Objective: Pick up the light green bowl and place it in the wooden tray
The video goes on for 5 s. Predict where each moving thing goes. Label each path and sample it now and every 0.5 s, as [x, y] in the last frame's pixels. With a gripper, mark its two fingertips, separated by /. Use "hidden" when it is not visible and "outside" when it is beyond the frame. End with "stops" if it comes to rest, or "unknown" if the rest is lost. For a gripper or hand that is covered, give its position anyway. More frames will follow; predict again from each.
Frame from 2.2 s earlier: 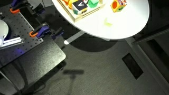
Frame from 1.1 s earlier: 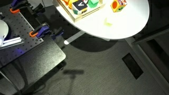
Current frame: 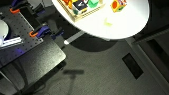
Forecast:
black robot gripper: outside outside outside outside outside outside [103, 0]/[110, 11] [104, 4]/[111, 14] [105, 8]/[111, 18] [106, 11]/[110, 21] [106, 13]/[109, 23]

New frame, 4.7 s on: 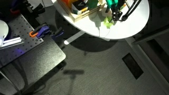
light green bowl: [108, 22] [108, 22] [109, 22] [110, 19] [111, 11] [107, 4] [102, 1] [98, 0] [94, 1] [91, 2] [88, 3]
black robot gripper: [106, 12]/[110, 22] [107, 14]/[109, 24] [108, 17]/[109, 24] [109, 17]/[110, 21] [111, 11]/[111, 13] [108, 4]/[108, 6] [104, 0]/[104, 2] outside outside outside outside

